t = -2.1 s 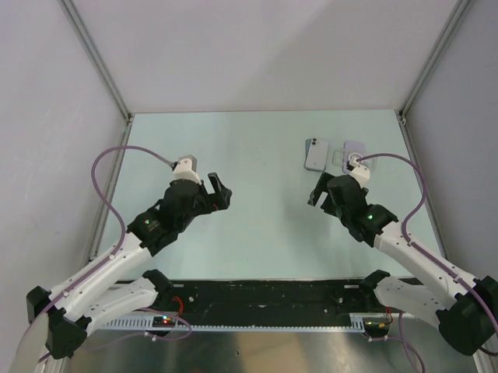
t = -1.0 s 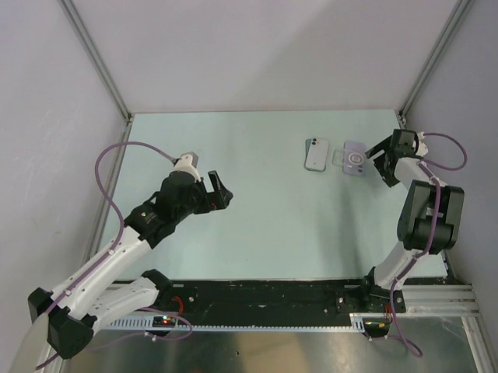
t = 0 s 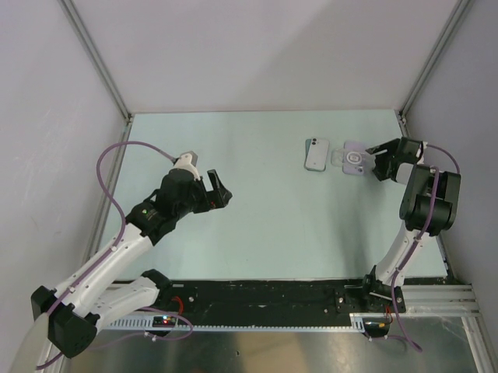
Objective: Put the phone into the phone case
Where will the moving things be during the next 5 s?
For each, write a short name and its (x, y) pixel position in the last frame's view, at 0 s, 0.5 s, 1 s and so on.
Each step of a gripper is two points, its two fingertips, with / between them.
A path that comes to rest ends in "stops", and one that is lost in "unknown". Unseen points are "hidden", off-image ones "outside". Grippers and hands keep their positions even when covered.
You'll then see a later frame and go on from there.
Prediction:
clear phone case: (352, 159) (350, 155) (351, 151) hidden hidden hidden (289, 211) stops
robot's left gripper: (205, 198)/(229, 193) (206, 199)/(229, 194) (206, 196)/(230, 191) (205, 195)/(229, 190) (198, 195)/(221, 185) (192, 197)/(214, 184) (191, 199)/(213, 187) (192, 200)/(214, 188) stops
robot's right gripper: (368, 151)/(373, 168) (367, 159)/(368, 162) (371, 150)/(372, 152) (360, 125)/(361, 127) (294, 164)/(296, 164) (276, 202)/(280, 198) (263, 212)/(285, 198) (305, 149)/(329, 154) (308, 142)/(330, 147) (310, 148)/(332, 154) (315, 150)/(329, 153)

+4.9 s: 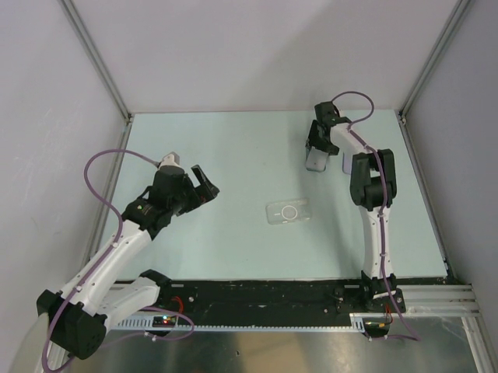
white phone: (317, 155) (318, 155) (315, 155) (301, 163) (287, 171) (279, 173) (274, 175) (268, 177) (258, 166) (247, 151) (250, 149)
robot's left gripper: (194, 201)/(216, 190) (197, 200)/(218, 189) (233, 180)/(251, 171) (262, 170)/(276, 164) (268, 180)/(280, 176) (268, 184)/(277, 180) (274, 182)/(274, 182) (271, 186)/(271, 186) (244, 176)/(244, 176) (224, 158)/(224, 158) (239, 155)/(239, 155)
robot's right gripper: (314, 150)/(330, 154) (314, 149)/(329, 154) (310, 147)/(325, 154) (287, 166)/(302, 172) (275, 167)/(290, 173) (271, 168)/(286, 175) (267, 166)/(281, 172) (273, 150)/(294, 159) (284, 146)/(305, 156) (288, 142)/(305, 154) (283, 136)/(295, 149)

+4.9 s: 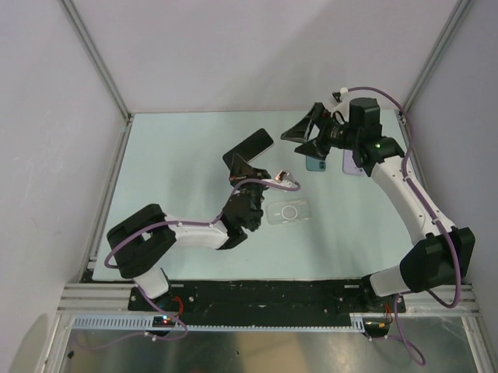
white phone: (248, 148) (257, 155) (259, 157) (259, 156) (269, 153) (275, 157) (267, 158) (262, 159) (261, 159) (264, 169) (277, 197)
robot's left gripper: (238, 155)/(238, 155) (247, 161)/(247, 161) (248, 162)/(248, 162) (244, 158)/(250, 166) (217, 146)/(243, 159) (220, 166)/(236, 159) (246, 171)/(249, 157) (250, 161)/(249, 153) (249, 166)/(249, 163) (250, 170)/(250, 170) (266, 196)/(266, 196)
robot's right gripper: (283, 136)/(296, 149) (276, 140)/(282, 146) (270, 148)/(273, 151) (269, 152)/(269, 152) (276, 144)/(276, 144) (289, 159)/(290, 159) (285, 155)/(285, 155) (278, 155)/(278, 155) (275, 155)/(275, 156) (281, 156)/(288, 167) (310, 183)/(322, 190)

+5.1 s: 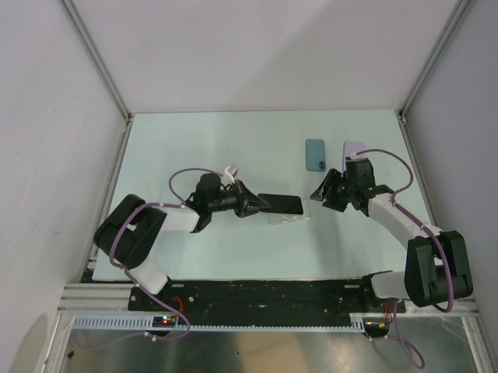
white phone: (280, 204) (280, 208) (284, 209) (287, 209) (289, 209) (289, 210) (289, 210) (289, 211) (290, 211) (290, 211) (285, 215)
robot's left gripper: (270, 205)/(270, 205) (272, 210)/(272, 210) (275, 209)/(275, 209) (280, 212)/(280, 212) (281, 210)/(281, 210) (281, 210)/(281, 210) (280, 213)/(280, 213) (279, 216)/(279, 216) (281, 215)/(281, 215) (280, 217)/(282, 215) (273, 227)/(283, 221)
robot's right gripper: (312, 197)/(323, 203) (306, 203)/(316, 208) (306, 205)/(315, 210) (308, 207)/(312, 209) (307, 207)/(312, 209) (306, 207)/(312, 209) (306, 210)/(312, 212) (309, 214)/(312, 216) stops

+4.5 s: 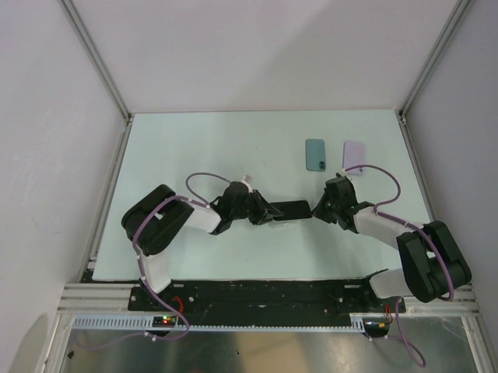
white phone: (290, 211) (285, 215) (278, 220) (272, 223) (268, 225) stops
clear phone case: (290, 214) (285, 218) (279, 221) (273, 224) (268, 226) stops
robot's left gripper: (281, 217)/(282, 215) (273, 227)/(283, 221) (265, 232)/(279, 225) (253, 235)/(272, 229) (243, 235)/(263, 231) (245, 230)/(254, 228) (248, 229)/(252, 229) (248, 230)/(253, 229) (244, 230)/(253, 229) (243, 232)/(252, 231) (248, 234)/(249, 234)
robot's right gripper: (312, 213)/(313, 213) (309, 213)/(309, 214) (306, 214)/(306, 214) (305, 214)/(305, 215) (303, 215)/(304, 215) (293, 212)/(294, 213) (286, 217)/(290, 218) (284, 214)/(292, 215) (283, 216)/(292, 218) (283, 222)/(292, 223) (283, 223)/(290, 224)

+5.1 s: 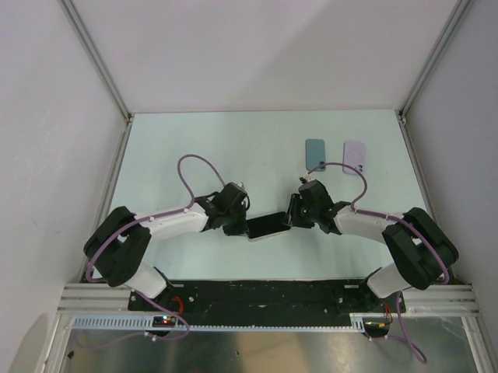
white phone: (268, 225) (268, 224) (270, 222) (272, 221) (277, 223) stops
clear phone case: (268, 226) (268, 225) (270, 223) (272, 222) (277, 224) stops
robot's left gripper: (248, 234)/(248, 234) (249, 234)/(249, 234) (253, 235)/(253, 235) (254, 237)/(254, 237) (257, 236)/(257, 236) (264, 228)/(269, 228) (267, 204)/(268, 204) (266, 220)/(266, 220) (256, 228)/(261, 228) (261, 230)/(265, 230) (265, 234)/(268, 234)
robot's right gripper: (283, 222)/(290, 223) (282, 220)/(289, 221) (282, 215)/(290, 216) (282, 214)/(290, 215) (279, 212)/(294, 214) (287, 211)/(306, 216) (297, 228)/(306, 232) (292, 220)/(298, 224) (286, 207)/(293, 211) (284, 213)/(293, 216) (283, 227)/(292, 229)

